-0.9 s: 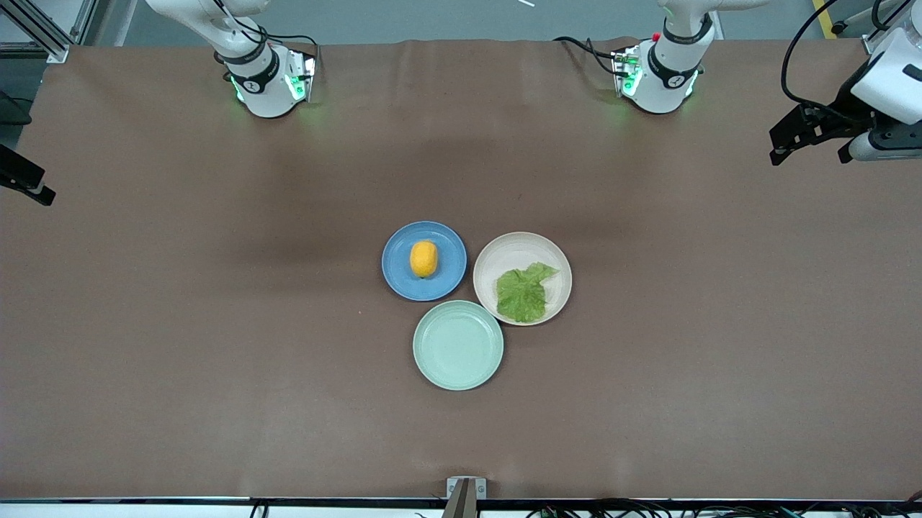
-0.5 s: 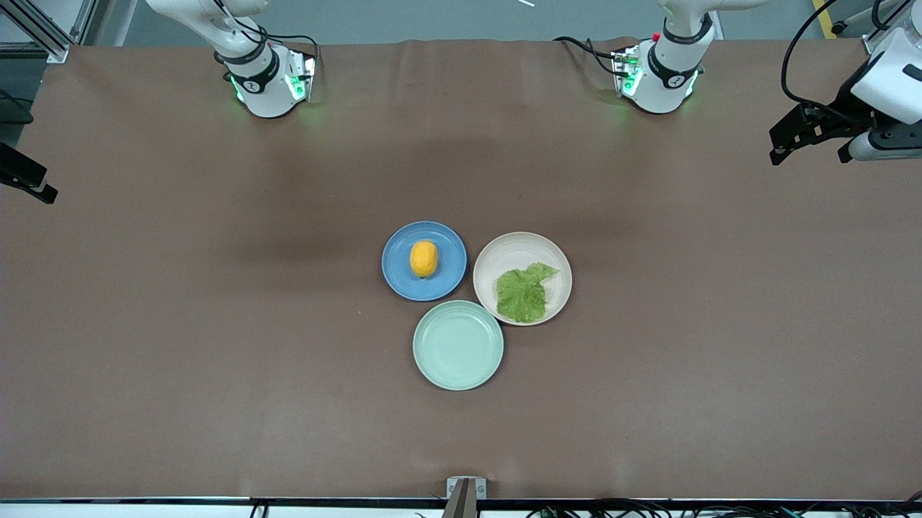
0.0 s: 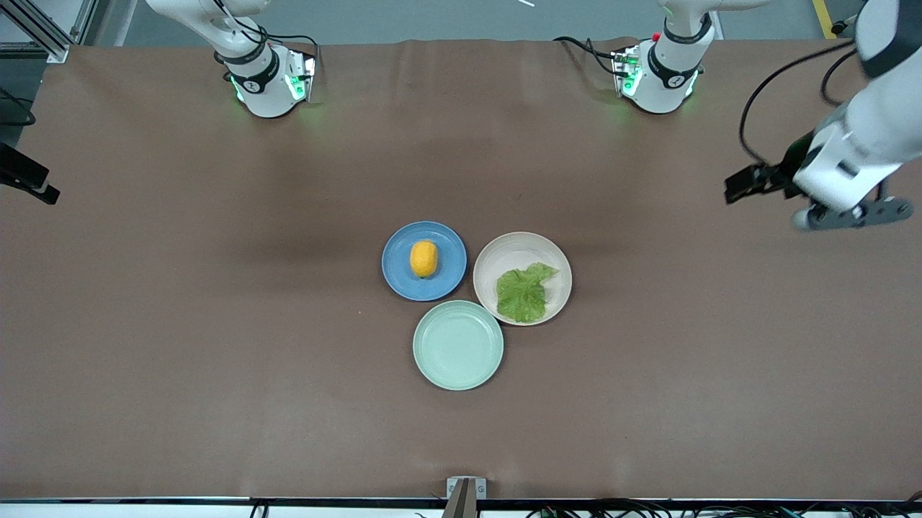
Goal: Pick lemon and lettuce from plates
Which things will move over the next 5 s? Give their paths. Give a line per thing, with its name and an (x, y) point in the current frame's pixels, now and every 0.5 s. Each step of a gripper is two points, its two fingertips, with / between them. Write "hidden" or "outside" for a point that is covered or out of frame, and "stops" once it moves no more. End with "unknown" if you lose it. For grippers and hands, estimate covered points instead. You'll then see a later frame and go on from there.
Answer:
yellow lemon: (424, 259) (424, 259) (424, 259) (424, 259) (424, 259) (424, 259) (424, 259) (424, 259) (411, 254) (326, 253) (208, 255)
green lettuce leaf: (524, 292) (524, 292) (524, 292) (524, 292) (525, 292) (525, 291) (531, 291) (600, 302) (651, 310) (659, 313) (657, 316)
robot's left gripper: (730, 198)/(783, 194) (634, 270)/(676, 253) (562, 293)/(591, 270) (537, 302)/(557, 280) (532, 301)/(548, 281) (530, 290)/(535, 283) (533, 292)/(535, 291) (608, 305)/(609, 304) (665, 312)/(666, 311) (672, 322)/(679, 310) (715, 342)/(738, 308)
robot's right gripper: outside/(55, 199) (28, 207)/(89, 207) (154, 233)/(209, 228) (322, 240)/(368, 239) (389, 246)/(429, 246) (399, 260)/(437, 260) (401, 259)/(438, 259) (407, 260)/(433, 260) (407, 255)/(431, 255) (284, 231)/(314, 232) (173, 251)/(200, 250)

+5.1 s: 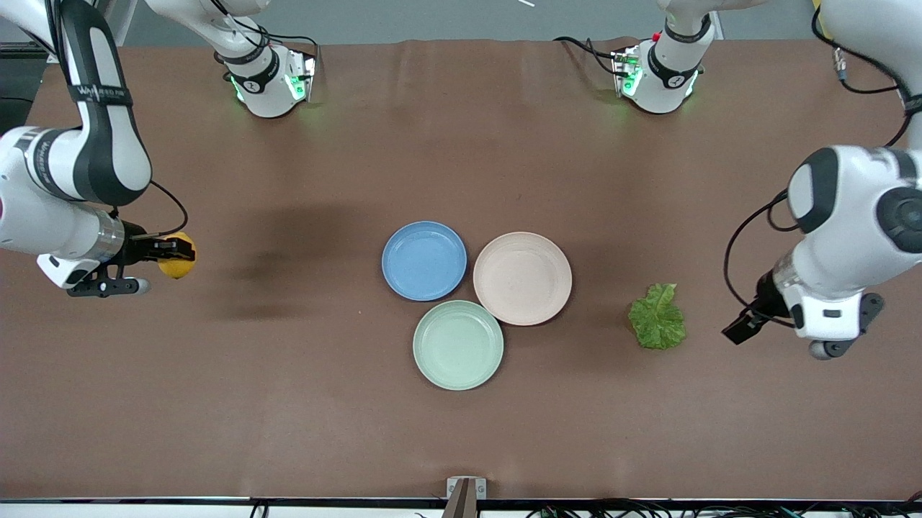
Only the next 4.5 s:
yellow lemon: (176, 256) (205, 269) (213, 278) stops
robot's left gripper: (730, 334)/(760, 302) (784, 280)/(836, 261) (784, 196)/(844, 186) (771, 147)/(831, 140) (768, 144)/(828, 140) (769, 142)/(830, 141) (779, 143)/(840, 141) stops
robot's right gripper: (165, 258)/(191, 256) (193, 270)/(217, 268) (202, 279)/(225, 277) (197, 279)/(228, 277) (151, 248)/(192, 246) (69, 200)/(120, 199) (10, 193)/(69, 193) outside/(59, 193) stops

